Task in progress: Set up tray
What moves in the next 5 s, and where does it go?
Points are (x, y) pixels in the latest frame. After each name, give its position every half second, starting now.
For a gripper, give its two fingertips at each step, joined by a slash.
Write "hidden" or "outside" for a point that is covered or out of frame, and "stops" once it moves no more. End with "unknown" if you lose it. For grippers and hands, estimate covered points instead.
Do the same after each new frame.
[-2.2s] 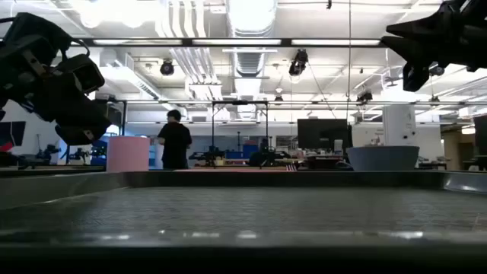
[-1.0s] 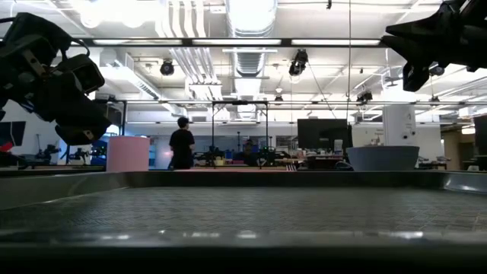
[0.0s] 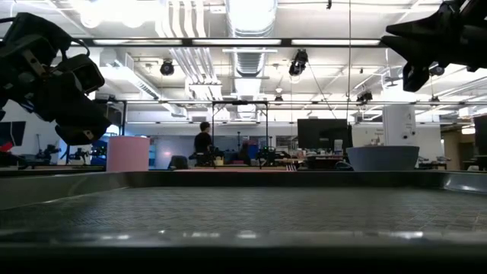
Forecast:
robot's right gripper: (385, 31)/(381, 38) (385, 27)/(382, 36) (381, 35)/(379, 42) (371, 60)/(371, 66) (361, 81)/(362, 87) (334, 94)/(344, 107) (299, 135)/(315, 151) (272, 164)/(288, 176) (265, 173)/(279, 183) (274, 179)/(277, 181) (272, 167)/(272, 167)

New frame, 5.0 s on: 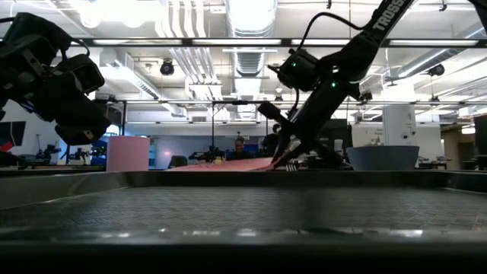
red plate: (224, 166) (218, 125) (256, 101) (303, 155) (299, 187) (282, 193) stops
robot's left gripper: (105, 130)/(101, 124) (105, 130)/(101, 124) (104, 130)/(101, 124) (105, 130)/(101, 124) (104, 130)/(101, 124) (105, 130)/(101, 124) (105, 130)/(101, 124) (118, 136)/(122, 129) (145, 84)/(147, 76) (140, 75)/(143, 70) (142, 91)/(145, 88)
robot's right gripper: (272, 167)/(272, 167) (267, 110)/(267, 110) (311, 80)/(311, 80) (361, 153)/(361, 153) (337, 169)/(342, 175) (310, 115)/(318, 135) (292, 74)/(299, 90) (292, 73)/(299, 89) (292, 74)/(299, 90) (292, 79)/(300, 93) (292, 80)/(300, 94)

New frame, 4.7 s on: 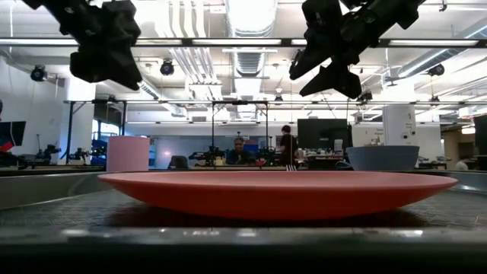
pink mug: (128, 156) (128, 156) (128, 156) (128, 156) (128, 156) (128, 156) (128, 156) (124, 154) (130, 135) (149, 112) (149, 110)
robot's left gripper: (140, 87)/(143, 83) (147, 88)/(150, 85) (145, 87)/(149, 85) (137, 92)/(142, 89) (114, 99)/(125, 98) (111, 120)/(121, 122) (128, 130)/(134, 133) (125, 146)/(127, 150) (131, 129)/(131, 129) (175, 85)/(175, 85) (164, 90)/(164, 90)
robot's right gripper: (292, 80)/(299, 94) (296, 84)/(303, 98) (297, 86)/(305, 99) (297, 86)/(305, 100) (297, 90)/(305, 103) (297, 108)/(305, 120) (297, 106)/(305, 119) (296, 105)/(305, 119) (294, 96)/(303, 110) (302, 64)/(312, 81) (338, 68)/(349, 85)

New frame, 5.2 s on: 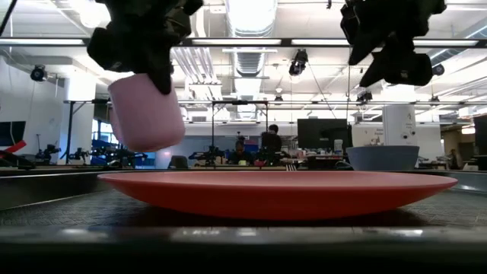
red plate: (278, 193) (278, 193) (280, 194) (283, 194) (287, 195) (293, 196) (299, 196) stops
pink mug: (146, 112) (154, 118) (154, 129) (153, 141) (152, 150) (149, 149) (145, 148) stops
robot's left gripper: (168, 95)/(168, 95) (178, 108)/(178, 108) (176, 128)/(176, 128) (166, 142)/(166, 142) (173, 140)/(174, 140) (168, 138)/(173, 137) (174, 101)/(192, 93) (140, 89)/(157, 89) (141, 144)/(157, 142) (141, 167)/(159, 167) (145, 163)/(162, 164)
robot's right gripper: (352, 67)/(361, 85) (367, 67)/(373, 86) (370, 65)/(375, 84) (368, 66)/(374, 84) (367, 66)/(374, 84) (367, 66)/(374, 84) (365, 67)/(371, 85) (365, 67)/(370, 85) (356, 70)/(364, 86) (344, 78)/(355, 92) (353, 87)/(364, 99)

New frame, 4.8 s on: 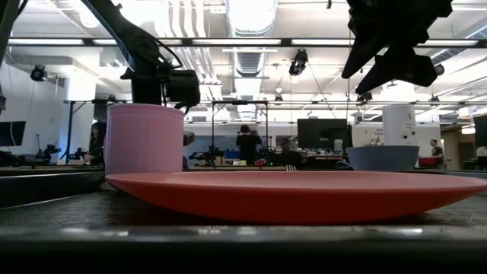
blue-gray bowl: (383, 160) (383, 160) (383, 160) (383, 160) (383, 160) (378, 149) (370, 105) (341, 68) (316, 61) (300, 94) (285, 128)
robot's left gripper: (143, 170)/(161, 171) (153, 149)/(171, 146) (167, 106)/(183, 95) (170, 98)/(185, 85) (166, 103)/(182, 91) (165, 104)/(181, 92) (166, 104)/(182, 92) (165, 103)/(181, 91) (158, 103)/(174, 89) (155, 99)/(172, 84) (155, 100)/(171, 85)
robot's right gripper: (345, 79)/(356, 93) (360, 102)/(373, 111) (359, 122)/(370, 124) (360, 149)/(370, 147) (368, 174)/(374, 170) (365, 160)/(365, 160) (366, 111)/(366, 111) (352, 52)/(351, 52) (415, 105)/(415, 105) (366, 149)/(361, 148) (372, 88)/(320, 91)

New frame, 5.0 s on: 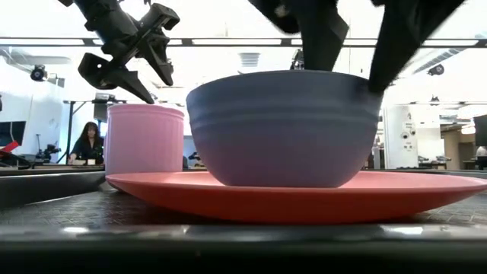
robot's left gripper: (155, 100)/(171, 85) (153, 101)/(170, 87) (136, 140)/(155, 138) (144, 155)/(162, 153) (83, 114)/(97, 106) (12, 159)/(40, 157) outside/(16, 185) outside outside (49, 73)/(49, 73) outside
robot's right gripper: (372, 88)/(320, 91) (352, 17)/(337, 32) (359, 60)/(360, 69) (367, 83)/(369, 90) (365, 85)/(366, 90) (354, 77)/(356, 85) (353, 78)/(356, 86) (352, 78)/(355, 85) (352, 79)/(355, 86) (351, 79)/(354, 85) (354, 62)/(356, 70)

